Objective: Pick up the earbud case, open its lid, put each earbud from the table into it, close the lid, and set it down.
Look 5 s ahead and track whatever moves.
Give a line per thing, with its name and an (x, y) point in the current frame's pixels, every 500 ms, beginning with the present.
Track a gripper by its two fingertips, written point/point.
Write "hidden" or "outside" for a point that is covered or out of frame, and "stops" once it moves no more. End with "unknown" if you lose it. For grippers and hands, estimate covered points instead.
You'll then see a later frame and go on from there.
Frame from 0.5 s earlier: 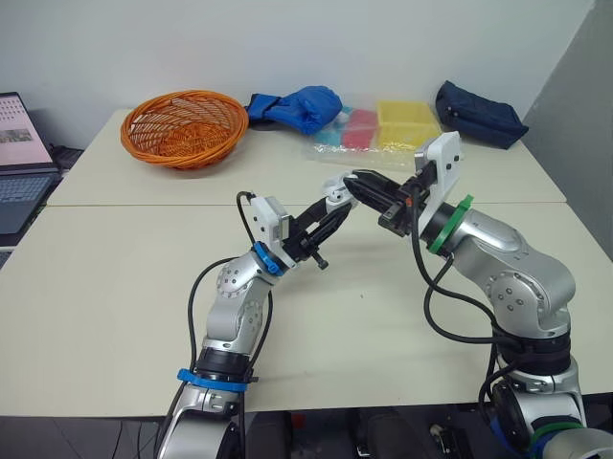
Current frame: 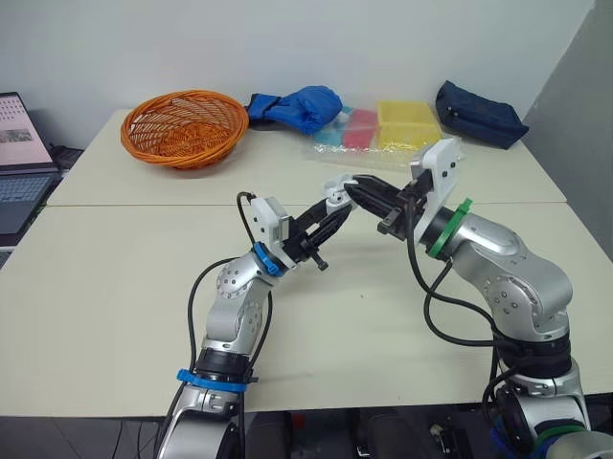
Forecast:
white earbud case: (341, 191) (344, 191) (347, 190) (351, 190) (352, 190) (354, 191) (355, 193) (352, 199) (337, 233) (321, 267) (312, 271)
left gripper: (337, 196)/(351, 205) (339, 195)/(354, 204) (341, 193)/(356, 204) (345, 194)/(359, 205) (346, 193)/(360, 202) (349, 192)/(362, 201) (351, 193)/(363, 202) (348, 197)/(358, 207) (336, 231)/(343, 237) (323, 264)/(328, 265) (315, 260)/(320, 260)
right gripper: (344, 185)/(352, 177) (369, 185)/(376, 177) (394, 185)/(400, 178) (350, 168)/(351, 165) (346, 170)/(348, 167) (348, 156)/(351, 153) (339, 154)/(343, 150) (346, 176)/(350, 172) (358, 238)/(366, 214) (367, 295)/(379, 251) (367, 295)/(378, 252)

